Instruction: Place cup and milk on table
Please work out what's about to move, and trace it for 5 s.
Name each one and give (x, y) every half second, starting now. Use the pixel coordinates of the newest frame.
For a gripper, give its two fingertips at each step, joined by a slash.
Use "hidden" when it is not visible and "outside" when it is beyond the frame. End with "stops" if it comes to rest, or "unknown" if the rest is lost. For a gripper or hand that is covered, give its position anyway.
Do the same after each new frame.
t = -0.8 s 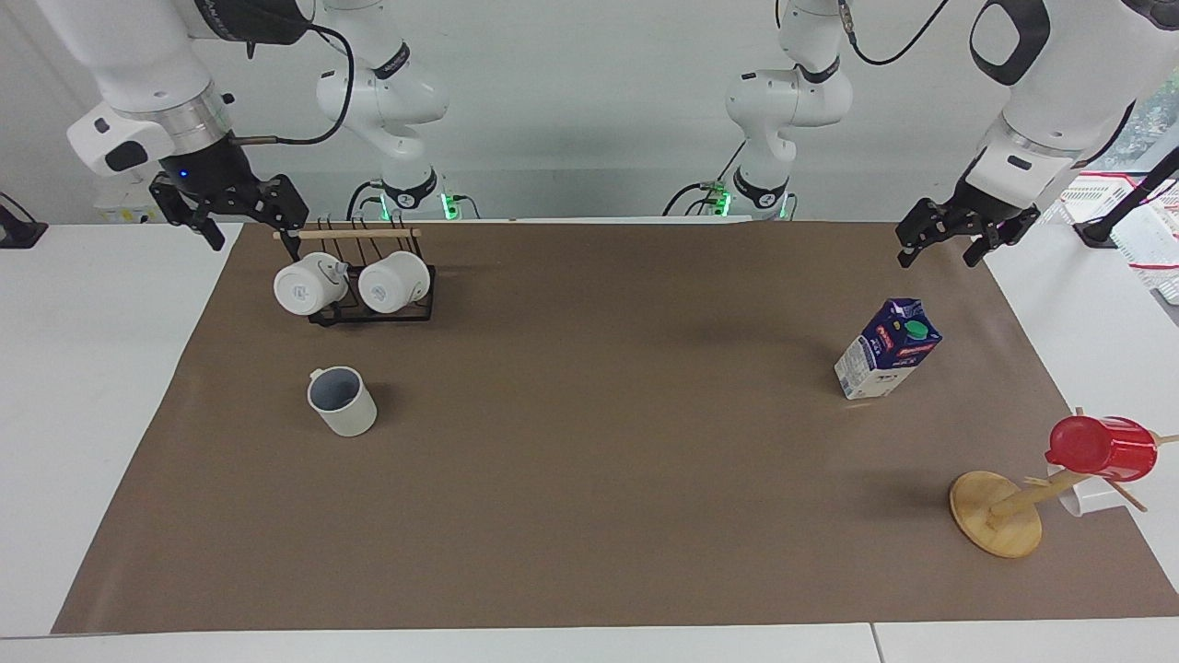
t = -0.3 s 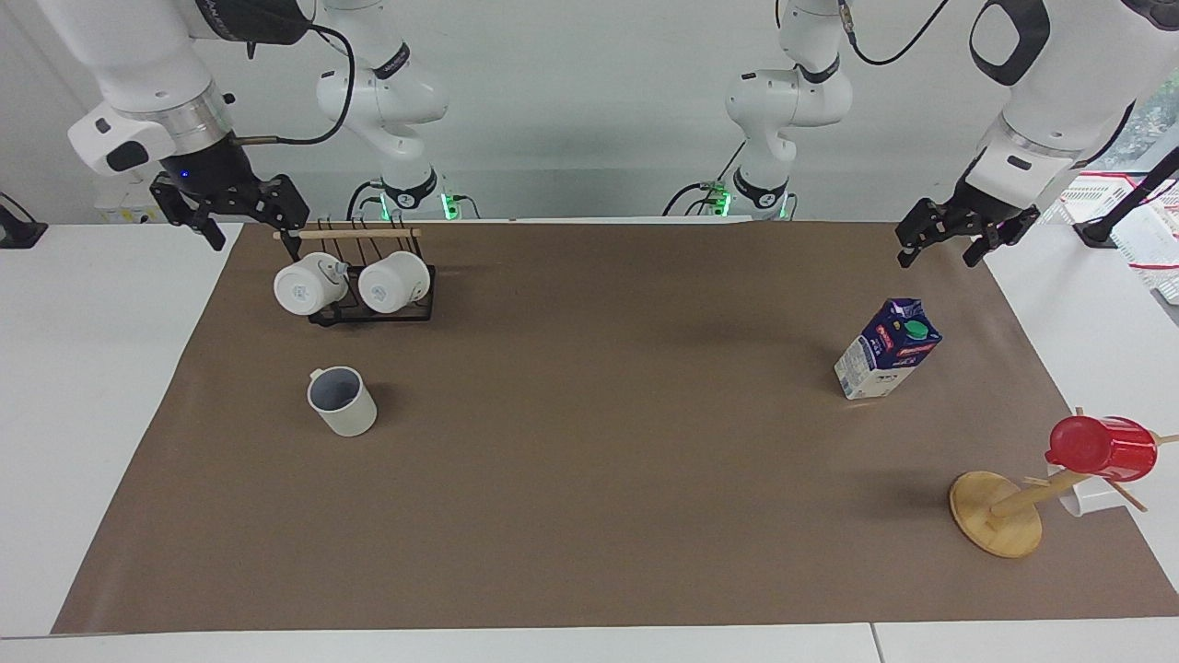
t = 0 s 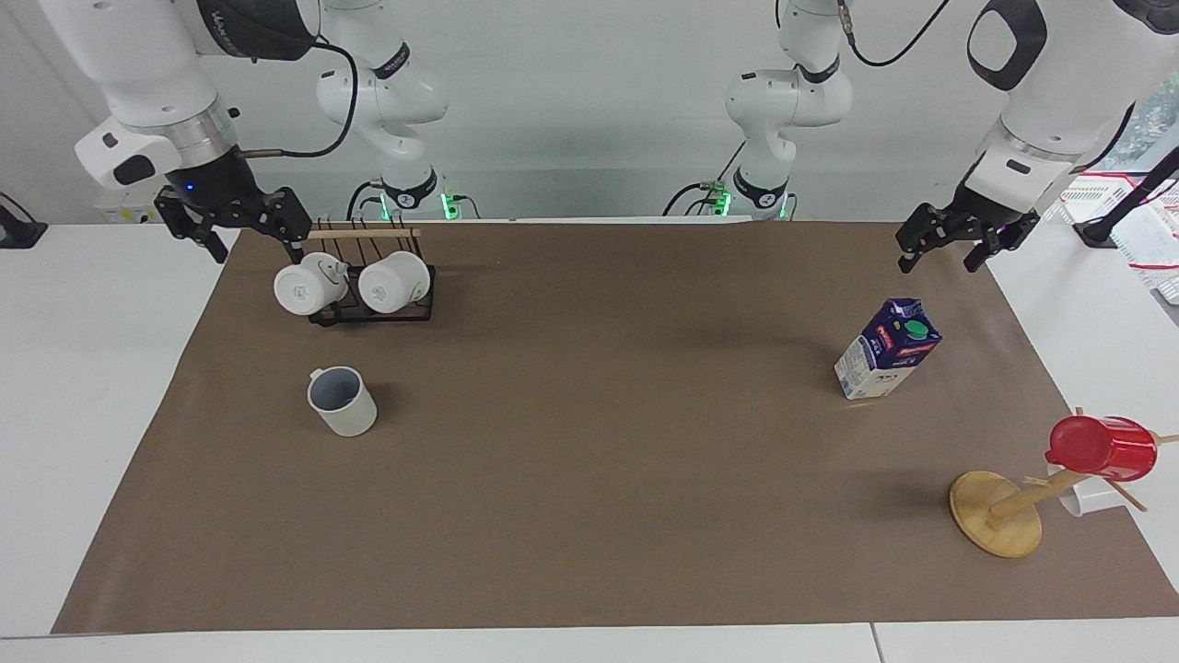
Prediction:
white mug with dark interior: (343, 402) (343, 402) (343, 402) (343, 402) (345, 403) (353, 400) (440, 393) (528, 372) (545, 376) stops
blue and white milk carton: (886, 350) (886, 350) (886, 350) (886, 350) (885, 351) (898, 346) (914, 330) (921, 328) (922, 328) (884, 338) (761, 364)
robot's left gripper: (908, 269)/(969, 267) (911, 290)/(970, 287) (895, 318)/(948, 313) (884, 331)/(934, 325) (891, 335)/(920, 331) (911, 329)/(933, 327) (925, 301)/(948, 299) (932, 300)/(956, 298) (933, 300)/(958, 298) (907, 303)/(933, 302) (758, 343)/(783, 339)
robot's right gripper: (225, 259)/(296, 260) (249, 350)/(316, 338) (276, 421)/(335, 399) (293, 423)/(344, 401) (320, 415)/(328, 412) (318, 409)/(321, 408) (408, 400)/(411, 400) (503, 376)/(506, 375) (523, 378)/(526, 379) (531, 380)/(534, 380) (492, 379)/(530, 382)

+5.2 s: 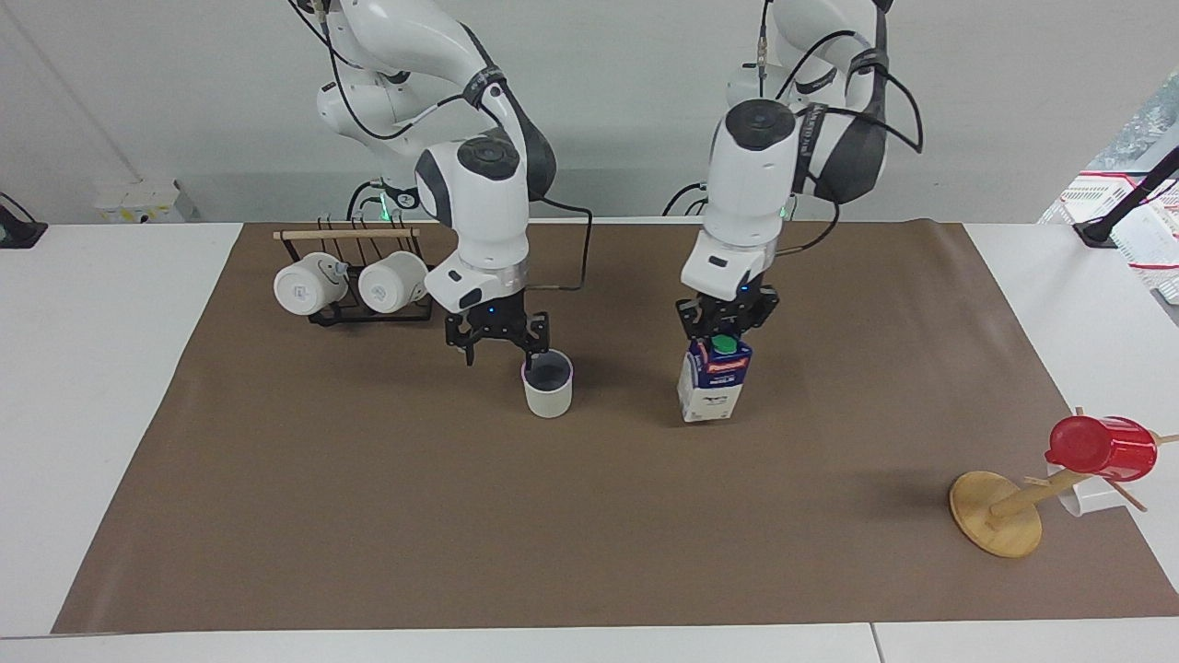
blue and white milk carton: (715, 374) (629, 369) (615, 369) stops
robot's left gripper: (708, 351)/(732, 347) (613, 343)/(636, 338) (603, 346)/(627, 341) (599, 344)/(622, 340) (593, 344)/(623, 339) (604, 315)/(662, 305) (733, 303)/(791, 292) (833, 273)/(893, 267) (893, 250)/(955, 247) (915, 248)/(977, 247) (917, 247)/(980, 247)
robot's right gripper: (473, 363)/(525, 367) (374, 314)/(437, 321) (281, 266)/(344, 275) (228, 251)/(289, 259) (216, 247)/(283, 255) (240, 254)/(309, 259) (251, 249)/(318, 254) stops

